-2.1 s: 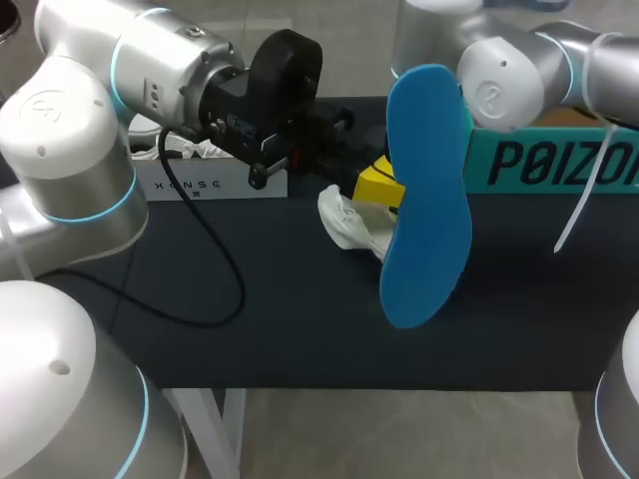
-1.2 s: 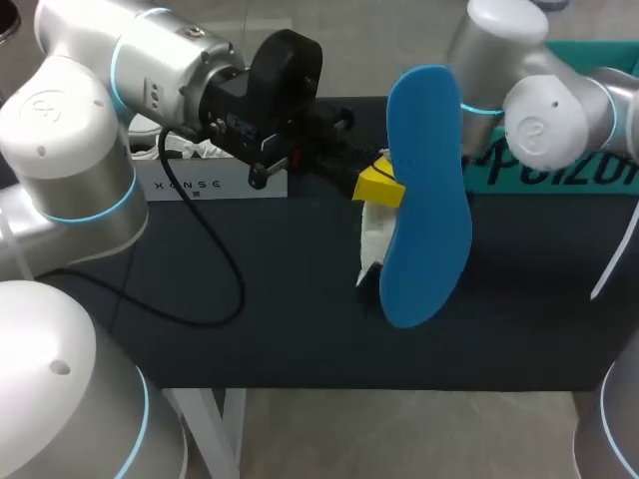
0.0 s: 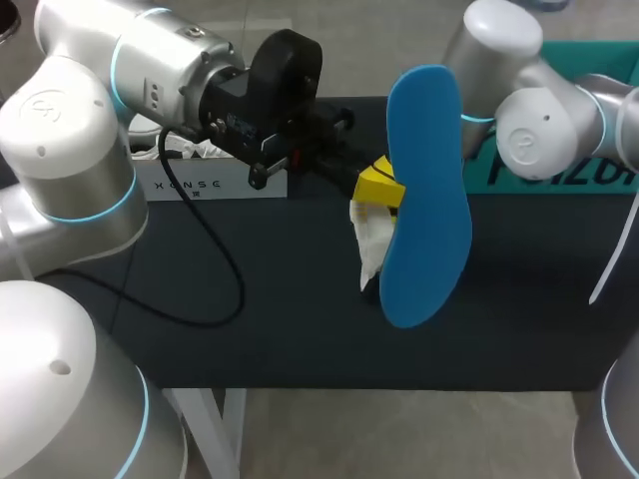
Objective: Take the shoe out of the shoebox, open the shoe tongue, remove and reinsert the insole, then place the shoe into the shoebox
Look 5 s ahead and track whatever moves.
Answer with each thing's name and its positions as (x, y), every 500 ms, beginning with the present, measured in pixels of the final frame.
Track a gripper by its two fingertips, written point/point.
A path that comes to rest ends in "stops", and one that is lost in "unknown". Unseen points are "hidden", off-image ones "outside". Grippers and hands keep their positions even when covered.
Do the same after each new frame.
blue and black insole: (427, 198) (427, 198) (427, 198) (424, 181) (421, 164) (413, 165) (402, 158) (400, 153) (397, 161) (399, 165) (420, 144)
robot's left gripper: (402, 197)/(401, 198) (402, 197)/(401, 198) (402, 197)/(401, 198) (402, 197)/(401, 198) (402, 194)/(402, 195) (397, 164)/(397, 165) (374, 159)/(374, 160) (372, 151)/(372, 152) (362, 168)/(362, 168) (374, 163)/(374, 163) (403, 144)/(403, 145)
robot's right gripper: (395, 223)/(397, 223) (371, 193)/(402, 198) (392, 183)/(430, 193) (410, 128)/(439, 162) (455, 86)/(468, 133) (454, 89)/(464, 139) (453, 87)/(459, 138) (450, 84)/(451, 137) (452, 83)/(450, 137) (450, 76)/(447, 125) (446, 87)/(442, 121)

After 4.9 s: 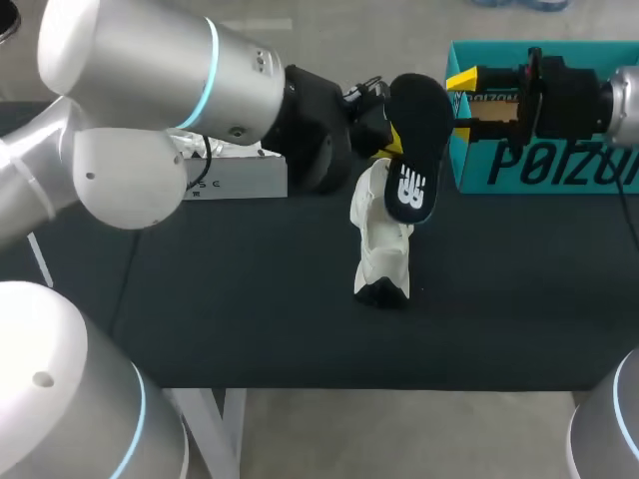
blue and black insole: (416, 145) (433, 141) (437, 148) (423, 163) (411, 170) (404, 172) (405, 173) (412, 174) (417, 173) (421, 166) (428, 155)
robot's left gripper: (398, 149)/(397, 149) (419, 146)/(418, 146) (423, 153)/(407, 165) (407, 102)/(349, 132) (427, 57)/(359, 79) (434, 62)/(364, 68) (443, 57)/(372, 63) (439, 41)/(370, 66) (408, 36)/(350, 83) (393, 43)/(348, 101) (384, 56)/(349, 113)
robot's right gripper: (445, 88)/(442, 121) (444, 100)/(443, 117) (444, 111)/(444, 115) (429, 134)/(429, 137) (409, 145)/(410, 148) (409, 143)/(409, 146) (411, 144)/(411, 146) (418, 144)/(419, 147) (422, 143)/(423, 146) (424, 145)/(424, 148) (428, 131)/(427, 135)

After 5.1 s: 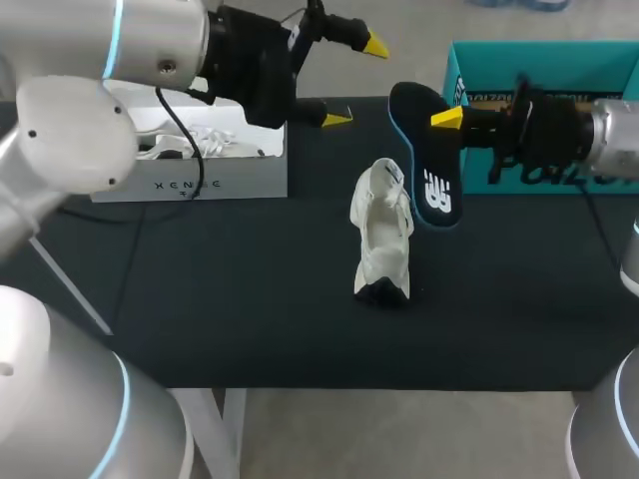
blue and black insole: (429, 153) (426, 136) (423, 137) (427, 135) (415, 146) (402, 141) (396, 140) (396, 140) (396, 140) (396, 140) (398, 164)
robot's left gripper: (383, 57)/(350, 113) (402, 71)/(382, 124) (412, 95)/(406, 116) (415, 111)/(414, 113) (402, 122)/(401, 124) (381, 115)/(380, 118) (381, 116)/(380, 119) (381, 116)/(380, 119) (381, 116)/(380, 119) (381, 116)/(380, 119) (389, 159)/(388, 162)
robot's right gripper: (431, 124)/(430, 128) (428, 105)/(427, 108) (423, 105)/(422, 109) (427, 106)/(427, 109) (460, 102)/(457, 138) (489, 100)/(496, 148) (497, 105)/(507, 149) (545, 113)/(559, 148) (557, 96)/(580, 132) (557, 101)/(582, 137) (557, 102)/(583, 138)

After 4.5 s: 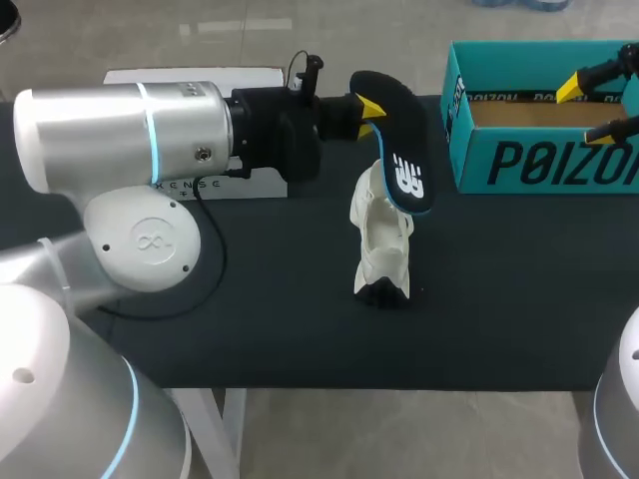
blue and black insole: (396, 140) (398, 164) (399, 188) (398, 223) (402, 239) (399, 240) (394, 240) (391, 233) stops
robot's left gripper: (381, 116)/(380, 119) (389, 159)/(388, 162) (384, 176)/(383, 179) (380, 202)/(378, 205) (393, 221)/(391, 224) (388, 226)/(387, 228) (387, 234)/(385, 236) (383, 231)/(381, 233) (377, 223)/(375, 225) (384, 227)/(382, 230) (385, 235)/(382, 240)

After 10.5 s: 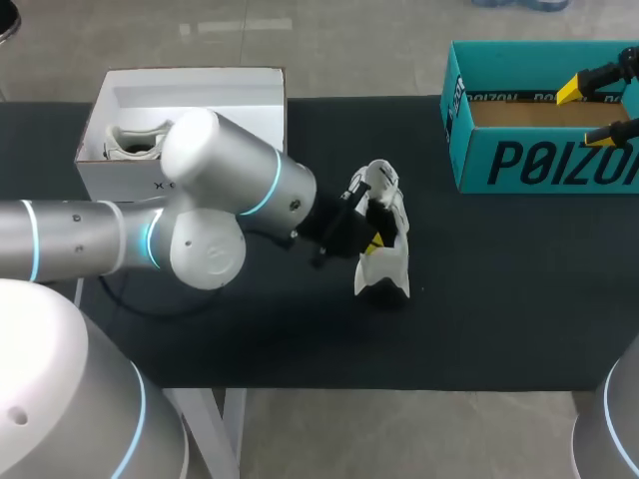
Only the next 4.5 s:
robot's left gripper: (378, 248)/(378, 248) (383, 228)/(376, 240) (378, 204)/(373, 209) (372, 215)/(372, 215) (376, 230)/(376, 230) (377, 237)/(377, 237) (372, 237)/(372, 237) (372, 247)/(372, 247) (381, 264)/(381, 264) (373, 245)/(373, 245)

